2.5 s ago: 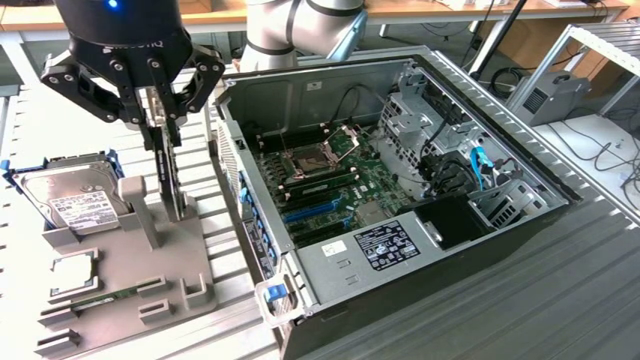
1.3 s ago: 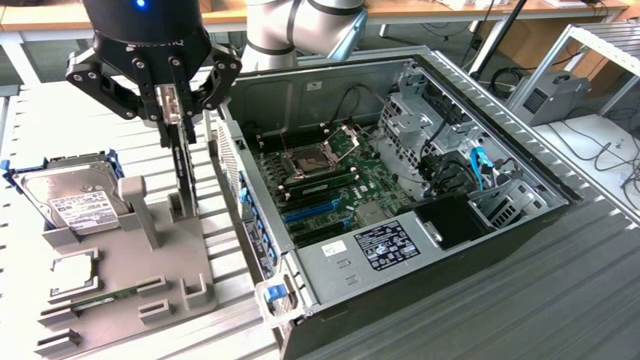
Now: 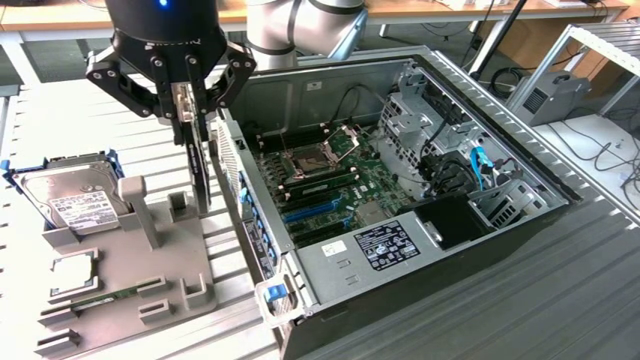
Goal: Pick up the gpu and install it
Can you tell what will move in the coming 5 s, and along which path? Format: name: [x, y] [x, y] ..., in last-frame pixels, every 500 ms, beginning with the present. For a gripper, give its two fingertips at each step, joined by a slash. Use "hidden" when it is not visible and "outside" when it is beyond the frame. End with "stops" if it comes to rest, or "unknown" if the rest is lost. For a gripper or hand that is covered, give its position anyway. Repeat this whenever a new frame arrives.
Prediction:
graphics card: [194, 151] [200, 150] [205, 148] [212, 147] [217, 145] [222, 144] [227, 143] [232, 142] [237, 141] [242, 140] [249, 139]
gripper: [202, 137]/[184, 139] [207, 136]/[190, 138] [212, 135]/[194, 137] [217, 134]/[200, 136] [223, 133]/[205, 135] [227, 132]/[210, 134] [232, 131]/[215, 133] [237, 130]/[220, 132] [242, 129]/[226, 131] [248, 128]/[231, 130] [253, 127]/[237, 129]

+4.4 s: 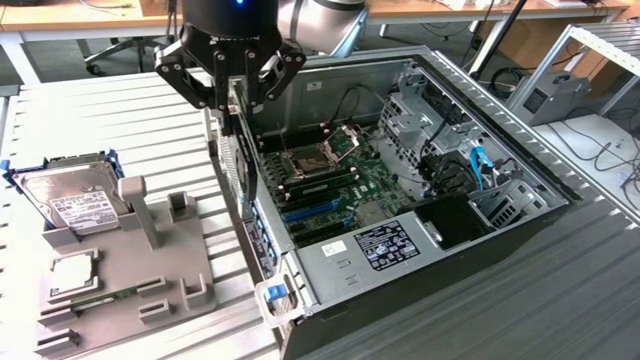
graphics card: [241, 140] [247, 139] [254, 139] [261, 138] [267, 137] [273, 136] [278, 136] [282, 135] [287, 135] [292, 134] [298, 132]
gripper: [246, 128]/[230, 131] [252, 127]/[236, 130] [257, 126]/[241, 129] [263, 125]/[247, 127] [269, 124]/[253, 126] [275, 123]/[259, 126] [279, 123]/[264, 125] [283, 122]/[268, 125] [288, 122]/[273, 124] [294, 121]/[279, 124] [298, 121]/[283, 123]

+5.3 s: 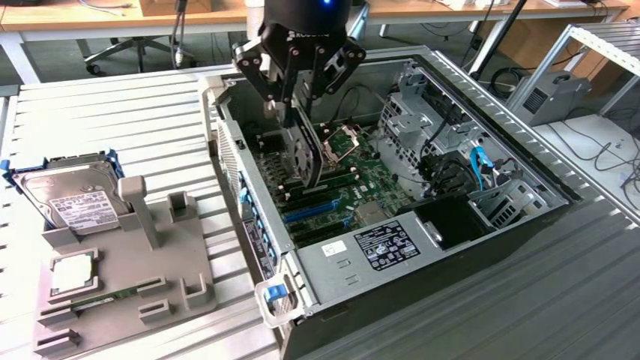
graphics card: [301, 132] [305, 131] [311, 131] [315, 130] [320, 130] [324, 129] [328, 129] [331, 128] [335, 127] [339, 127] [342, 127]
gripper: [302, 121]/[287, 123] [306, 120]/[292, 122] [310, 120]/[296, 122] [315, 119]/[301, 121] [319, 119]/[305, 121] [323, 119]/[309, 121] [328, 118]/[314, 120] [331, 118]/[318, 120] [335, 118]/[321, 120] [338, 117]/[325, 119] [342, 117]/[329, 119]

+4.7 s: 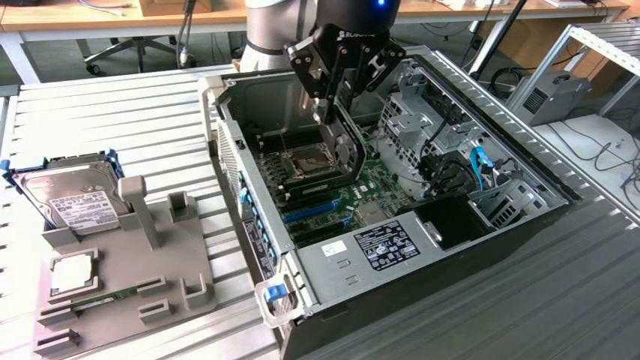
graphics card: [340, 127] [344, 126] [347, 126] [351, 126] [354, 126] [356, 125] [359, 125] [361, 125] stops
gripper: [340, 117]/[326, 119] [344, 117]/[331, 119] [347, 116]/[334, 118] [350, 116]/[337, 118] [354, 116]/[341, 118] [358, 116]/[345, 118] [360, 116]/[347, 118] [363, 116]/[351, 118] stops

